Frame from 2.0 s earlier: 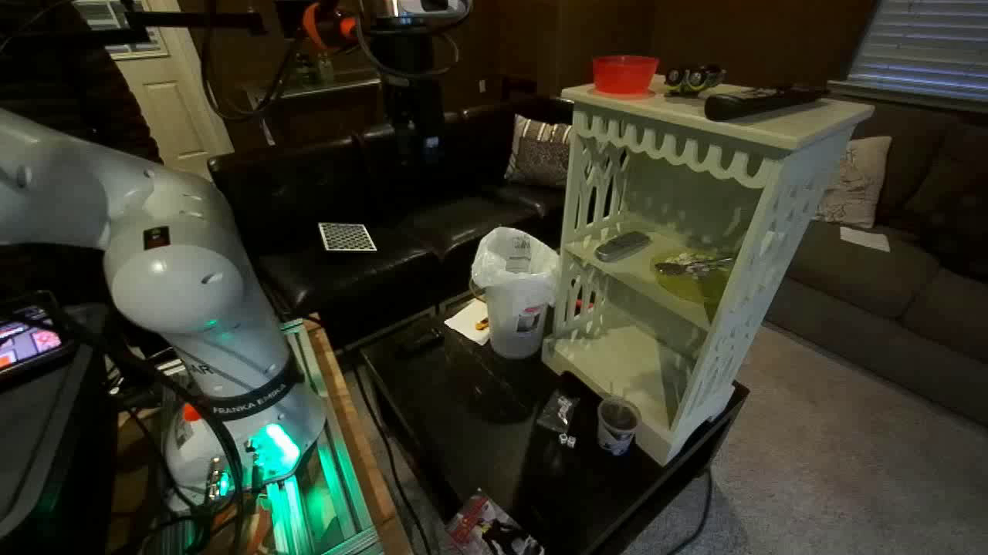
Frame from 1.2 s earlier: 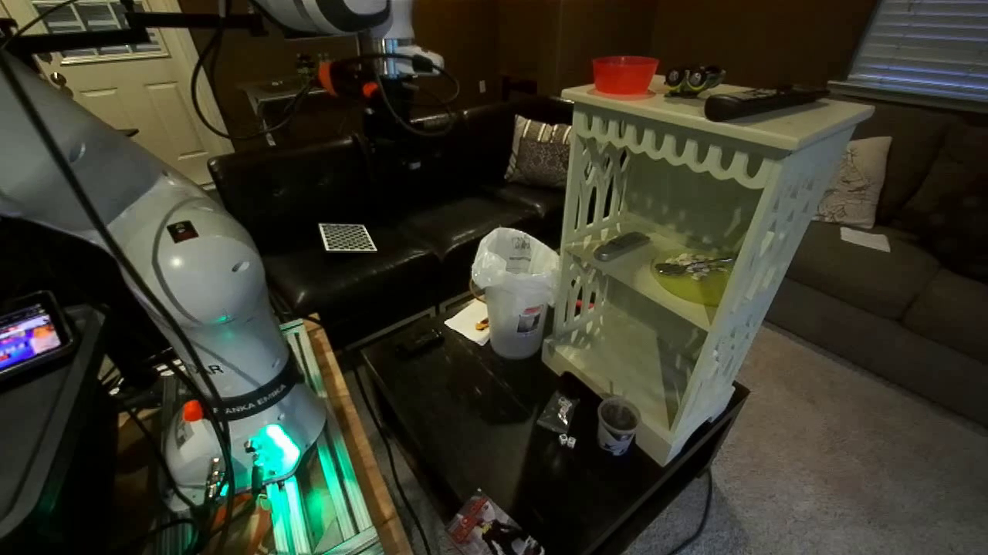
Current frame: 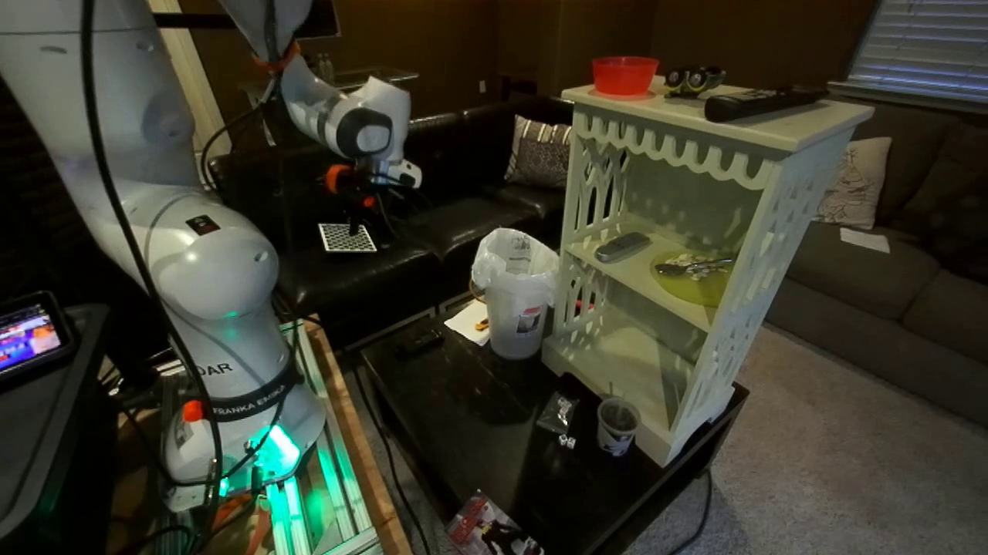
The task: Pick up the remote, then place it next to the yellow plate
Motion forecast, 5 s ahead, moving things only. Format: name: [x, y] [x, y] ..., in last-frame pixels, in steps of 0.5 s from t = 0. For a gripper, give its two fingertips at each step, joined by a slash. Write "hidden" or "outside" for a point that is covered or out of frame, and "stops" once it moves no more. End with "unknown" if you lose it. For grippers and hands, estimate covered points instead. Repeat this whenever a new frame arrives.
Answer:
gripper: [382, 253]/[357, 236] [369, 279]/[344, 262] [387, 288]/[366, 271] [386, 330]/[368, 311] [390, 326]/[373, 308] [405, 337]/[392, 319] [403, 347]/[390, 331] [413, 353]/[402, 336] [413, 359]/[405, 346] [408, 355]/[401, 343] [411, 344]/[408, 330]

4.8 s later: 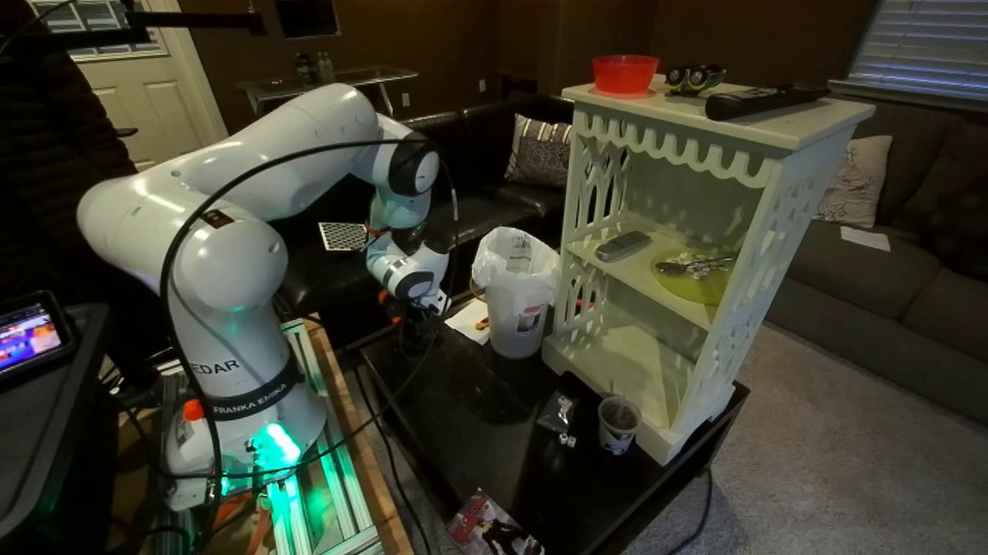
black remote control: [418, 341] [418, 341] [418, 341] [418, 341] [418, 341] [418, 341] [418, 341] [418, 341] [419, 340] [424, 336] [435, 329]

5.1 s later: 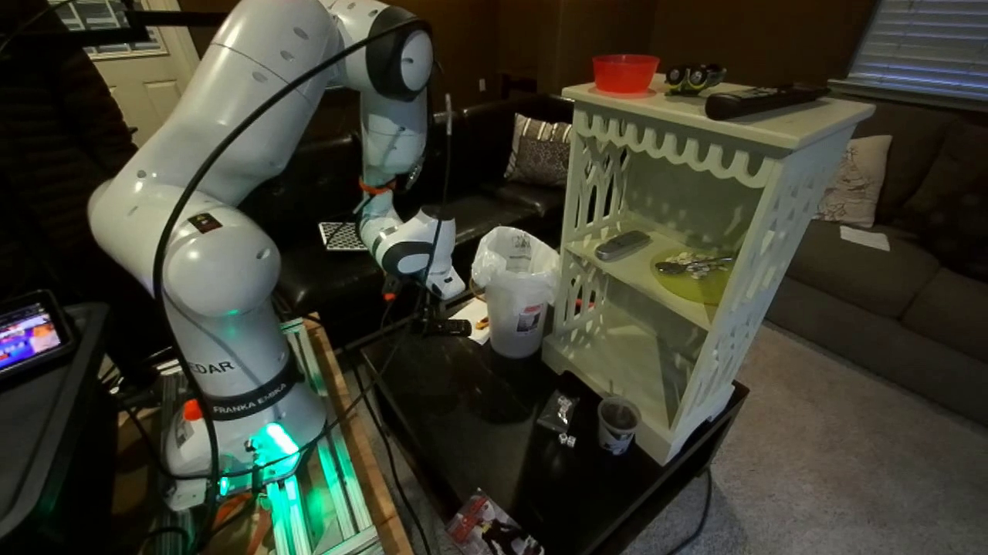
black remote control: [442, 327] [456, 315] [466, 303] [485, 283] [520, 256] [555, 230] [584, 217] [608, 219] [619, 207] [615, 213] [615, 214]
gripper: [425, 339]/[427, 324] [443, 332]/[446, 318] [443, 307]/[447, 293] [474, 310]/[470, 296] [526, 271]/[516, 256] [543, 249]/[533, 234] [576, 239]/[565, 223] [597, 242]/[584, 226] [615, 225]/[601, 211] [609, 234]/[595, 222] [607, 236]/[592, 224]

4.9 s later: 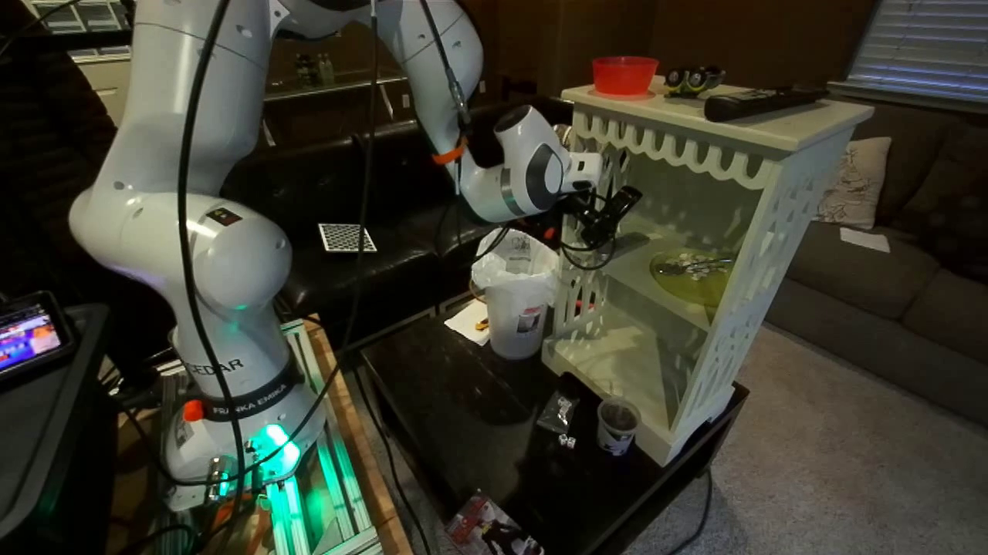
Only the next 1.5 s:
black remote control: [611, 217] [627, 203] [639, 223] [657, 244]
gripper: [606, 237]/[592, 225] [621, 224]/[607, 212] [633, 226]/[617, 212] [638, 231]/[617, 211]

